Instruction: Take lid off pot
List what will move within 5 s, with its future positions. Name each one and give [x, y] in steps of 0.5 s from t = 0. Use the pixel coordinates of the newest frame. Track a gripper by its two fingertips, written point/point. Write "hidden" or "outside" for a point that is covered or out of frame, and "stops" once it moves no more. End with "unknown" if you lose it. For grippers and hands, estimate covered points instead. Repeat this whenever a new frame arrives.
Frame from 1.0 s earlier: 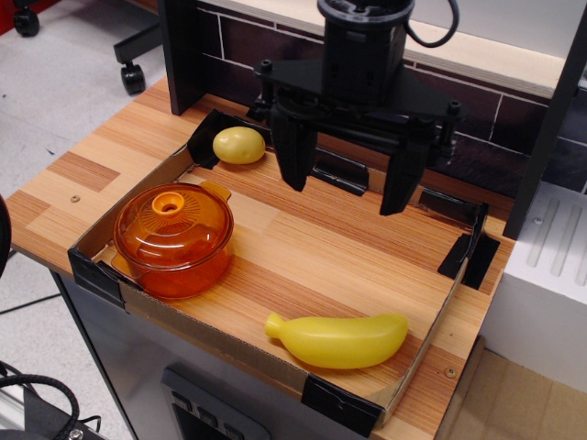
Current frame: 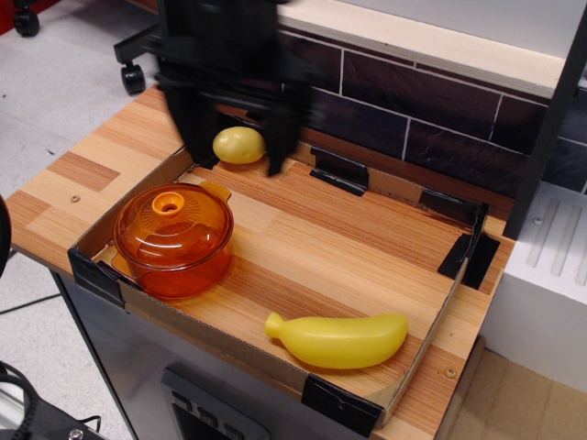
orange transparent lid: [173, 225] [173, 225] [173, 225] [173, 225] [173, 225] [168, 216] [151, 176] [190, 127] [281, 159] [335, 203] [381, 242]
black robot gripper: [201, 161]/[276, 174] [144, 154]/[210, 175] [127, 180]/[191, 204] [128, 196]/[190, 221] [129, 207]/[191, 233] [139, 205]/[172, 218] [120, 160]/[155, 171] [159, 112]/[197, 120] [254, 143]/[295, 153] [312, 191]/[352, 201] [360, 232]/[399, 243]

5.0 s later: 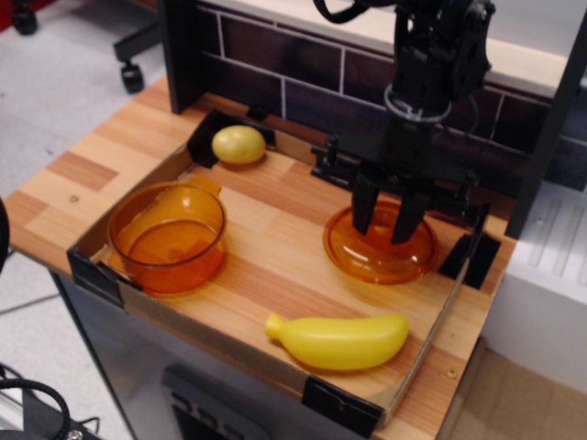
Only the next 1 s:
orange transparent lid: [381, 242] [387, 259] [385, 256]
black robot gripper: [360, 232]/[399, 243] [360, 240]/[414, 255] [342, 236]/[413, 256]

